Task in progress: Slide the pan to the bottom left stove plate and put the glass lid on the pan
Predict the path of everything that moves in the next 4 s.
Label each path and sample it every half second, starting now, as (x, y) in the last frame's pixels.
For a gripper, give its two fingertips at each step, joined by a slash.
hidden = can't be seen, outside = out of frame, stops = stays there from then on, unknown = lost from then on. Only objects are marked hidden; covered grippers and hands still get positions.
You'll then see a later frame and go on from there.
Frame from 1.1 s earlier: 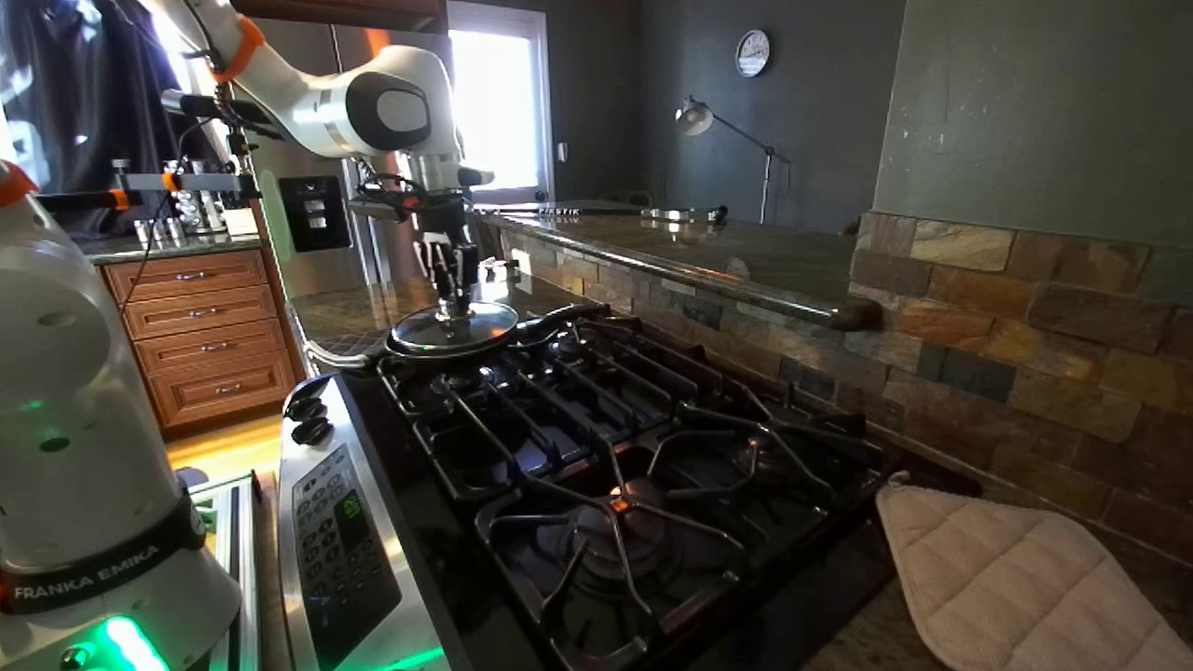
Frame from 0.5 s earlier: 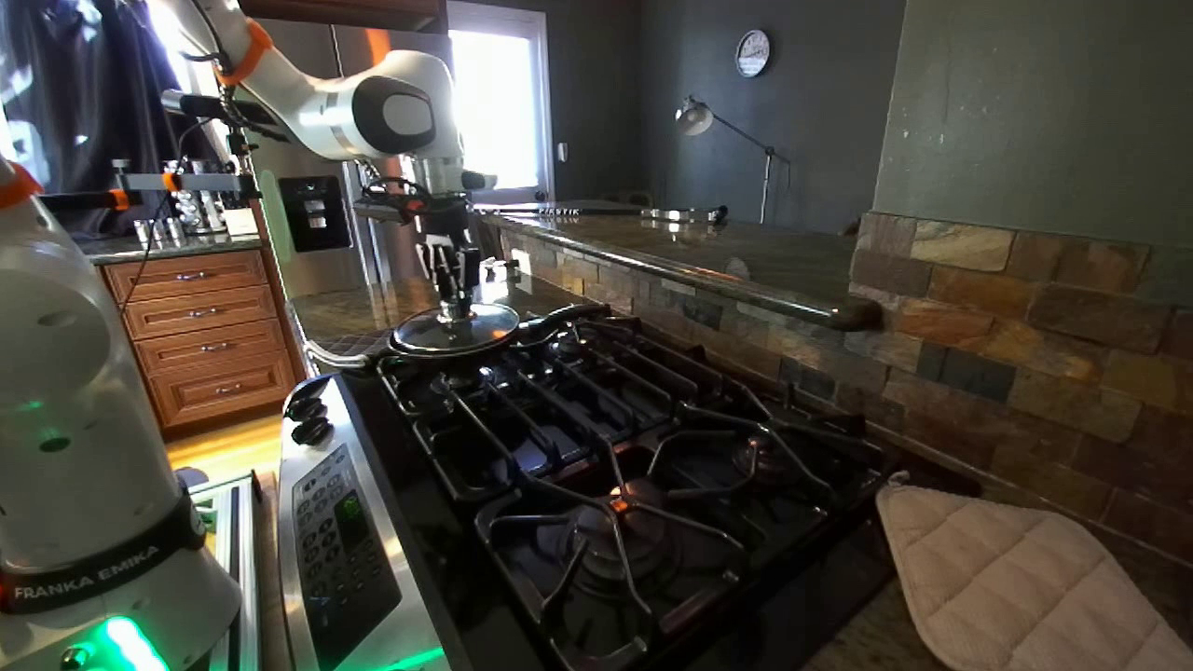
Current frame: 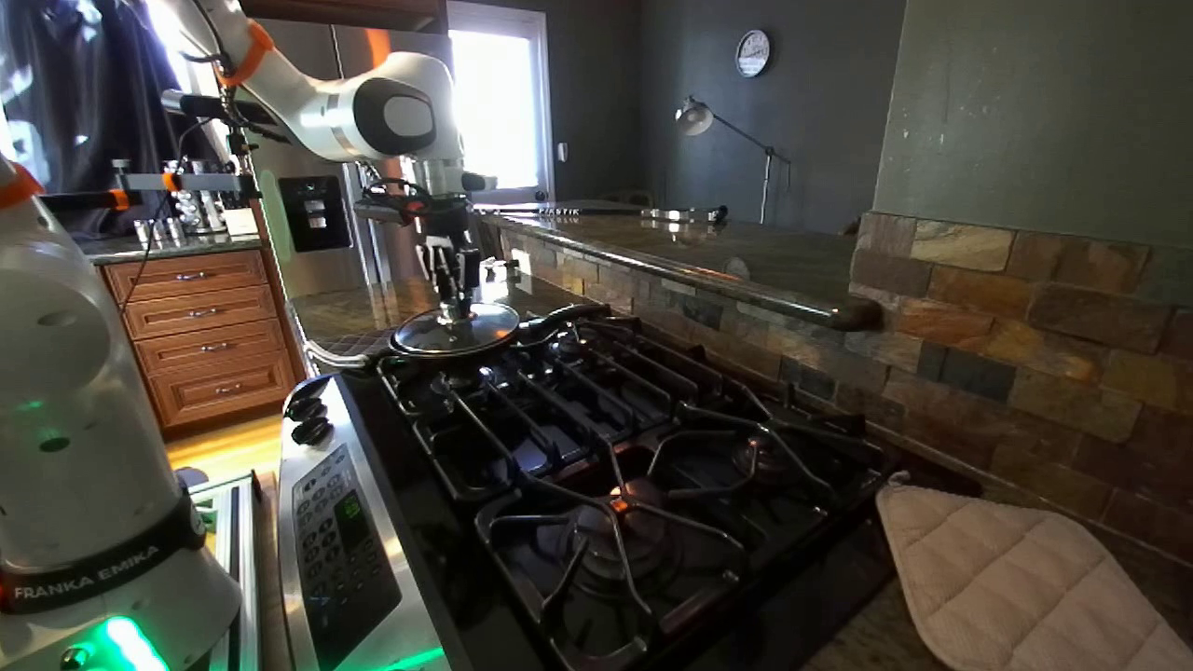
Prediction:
gripper: (466, 312)/(451, 307) (465, 312)/(449, 308) (465, 312)/(451, 308) (463, 314)/(448, 310) (463, 312)/(446, 308) (472, 297)/(444, 290) (474, 285)/(446, 279) (470, 257)/(443, 254) (475, 233)/(449, 231)

